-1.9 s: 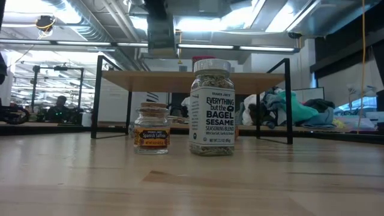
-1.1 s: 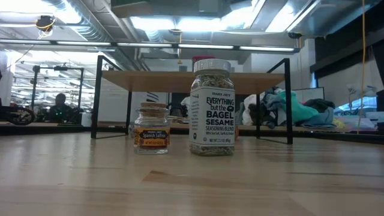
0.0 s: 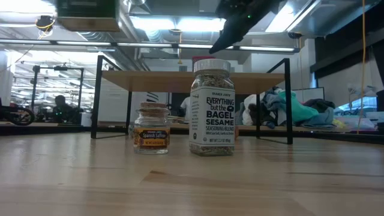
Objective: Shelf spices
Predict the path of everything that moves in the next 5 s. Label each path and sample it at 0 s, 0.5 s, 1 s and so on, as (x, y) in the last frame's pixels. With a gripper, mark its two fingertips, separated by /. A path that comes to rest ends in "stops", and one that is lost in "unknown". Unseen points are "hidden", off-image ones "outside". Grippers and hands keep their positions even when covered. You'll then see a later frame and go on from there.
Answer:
dark green pepper tin: (89, 4) (49, 0) (31, 0) (33, 0) (35, 0) (31, 6) (6, 45) (3, 110) (3, 110) (7, 109) (7, 109)
smoked paprika tin with red lid: (203, 70) (203, 70) (202, 70) (201, 70) (200, 70) (199, 70) (199, 70) (201, 70) (200, 68) (186, 35) hidden
robot's left gripper: outside outside outside outside outside outside (16, 17)/outside (9, 82)/outside (12, 100)/outside (41, 94)/(9, 93) (58, 58)/(23, 42)
robot's right gripper: (211, 49)/(210, 52) (208, 55)/(206, 58) (204, 57)/(203, 61) (199, 53)/(199, 57) (200, 60)/(199, 63) (198, 56)/(197, 59) (199, 61)/(198, 62) (202, 69)/(200, 71) (199, 66)/(198, 68) (187, 33)/(186, 35) outside

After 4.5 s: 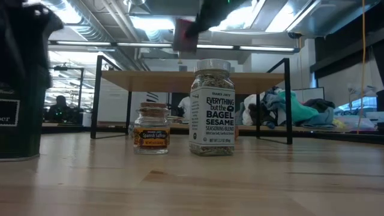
smoked paprika tin with red lid: (186, 35) hidden hidden hidden hidden hidden hidden hidden (252, 0) (199, 1) (132, 30)
robot's left gripper: (41, 94)/(9, 93) (58, 58)/(23, 42) outside outside outside outside outside outside outside outside outside
robot's right gripper: (187, 33)/(186, 35) outside outside outside outside outside outside outside outside outside (130, 18)/(127, 41)

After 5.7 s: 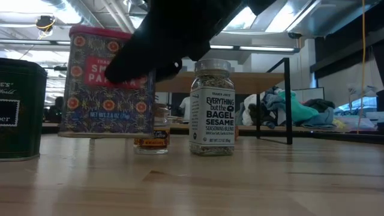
smoked paprika tin with red lid: (109, 83) (88, 105) (84, 109) stops
robot's right gripper: (113, 69)/(114, 85) (95, 38)/(103, 66) outside/(97, 34) outside outside outside outside outside outside/(308, 0) (305, 1)/(306, 8) outside

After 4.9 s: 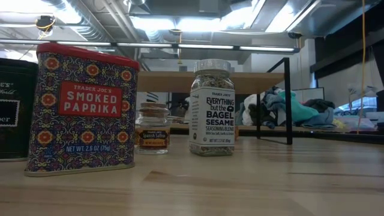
robot's left gripper: outside (81, 12)/outside (75, 10)/outside (77, 15)/outside outside outside outside outside (92, 9)/outside (96, 24)/(87, 11) (98, 27)/(89, 15)
robot's right gripper: outside outside outside outside outside outside outside outside outside/(270, 11) (278, 0)/(268, 14) (277, 8)/(268, 21)

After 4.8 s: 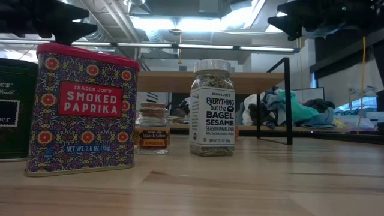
robot's left gripper: (98, 27)/(89, 14) (98, 30)/(89, 17) (99, 38)/(90, 26) (99, 17)/(89, 2) outside outside outside outside (129, 10)/outside (97, 14)/outside outside
robot's right gripper: (277, 8)/(268, 20) (277, 7)/(268, 20) (278, 4)/(268, 18) outside/(274, 3) outside outside outside outside outside/(265, 7) outside/(266, 6) outside/(266, 3)

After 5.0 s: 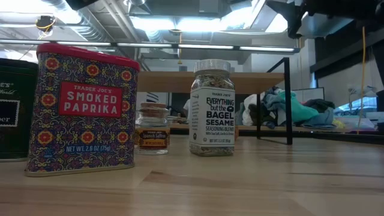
dark green pepper tin: (7, 109) (7, 109) (7, 109) (7, 109) (7, 109) (7, 109) (8, 109) (9, 100) (9, 61) hidden hidden
robot's left gripper: outside (63, 26)/outside (17, 53)/outside (29, 57)/outside (15, 65)/outside (10, 81)/outside (16, 101)/outside (7, 100)/outside (28, 41)/(15, 28) outside outside
robot's right gripper: outside/(266, 3) outside outside outside outside outside outside outside outside outside outside

